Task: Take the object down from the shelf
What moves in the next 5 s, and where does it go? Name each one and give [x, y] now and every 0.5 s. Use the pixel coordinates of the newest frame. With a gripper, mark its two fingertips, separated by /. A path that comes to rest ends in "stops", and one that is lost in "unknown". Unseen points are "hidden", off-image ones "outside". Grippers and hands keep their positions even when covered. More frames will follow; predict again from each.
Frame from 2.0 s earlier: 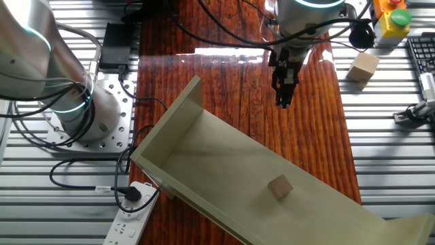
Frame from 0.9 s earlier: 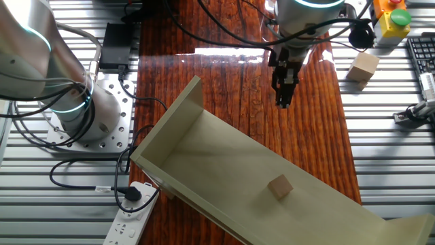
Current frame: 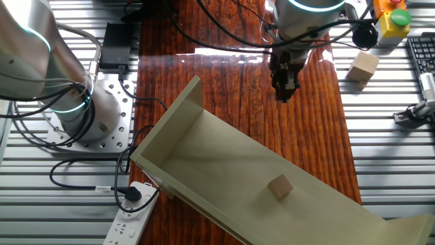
black two-finger gripper: [279, 96]/[281, 103] [278, 82]/[282, 94] [278, 81]/[282, 93] [277, 81]/[282, 93] [276, 80]/[282, 92] [275, 81]/[281, 92] [275, 83]/[282, 94] [277, 88]/[285, 101] [273, 102]/[282, 116] [262, 133]/[275, 146] [263, 135]/[275, 148]

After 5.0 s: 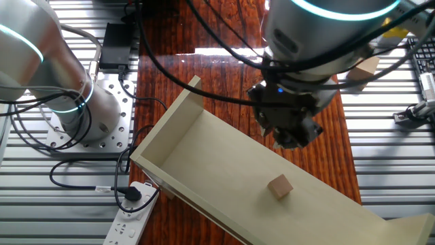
small wooden cube: [280, 187] [280, 187] [280, 187] [280, 187] [280, 187] hidden hidden hidden hidden hidden [276, 150]
black two-finger gripper: [263, 135]/[275, 148] [264, 136]/[275, 148] [264, 136]/[275, 148] [266, 143]/[279, 157] [271, 162]/[285, 177] [272, 170]/[286, 185] [272, 179]/[286, 194] [272, 180]/[285, 194] [274, 180]/[285, 192] [273, 170]/[285, 182] [269, 146]/[280, 158]

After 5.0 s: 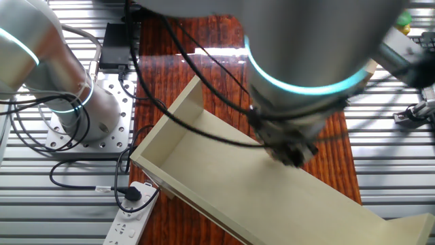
small wooden cube: [276, 150] [269, 134] [268, 131] [268, 131] [267, 126] [264, 110] [255, 113] [253, 113] [252, 113] stops
black two-finger gripper: [269, 146]/[280, 158] [262, 131]/[272, 142] [259, 127]/[273, 139] [258, 127]/[273, 140] [258, 122]/[271, 134] [257, 107]/[267, 118] [248, 110]/[257, 120] [246, 110]/[255, 120] [245, 110]/[254, 120] [244, 110]/[254, 120] [244, 107]/[254, 117]

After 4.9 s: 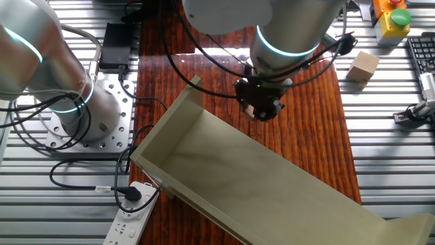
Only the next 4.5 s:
small wooden cube: [251, 113] [248, 98] [249, 99] [251, 105] [251, 108] stops
black two-finger gripper: [244, 110]/[254, 120] [242, 95]/[251, 104] [243, 96]/[251, 104] [245, 101]/[253, 110] [246, 105]/[254, 113] [243, 103]/[256, 115] [243, 101]/[256, 114] [245, 97]/[256, 108] [246, 95]/[255, 105] [247, 94]/[253, 105]

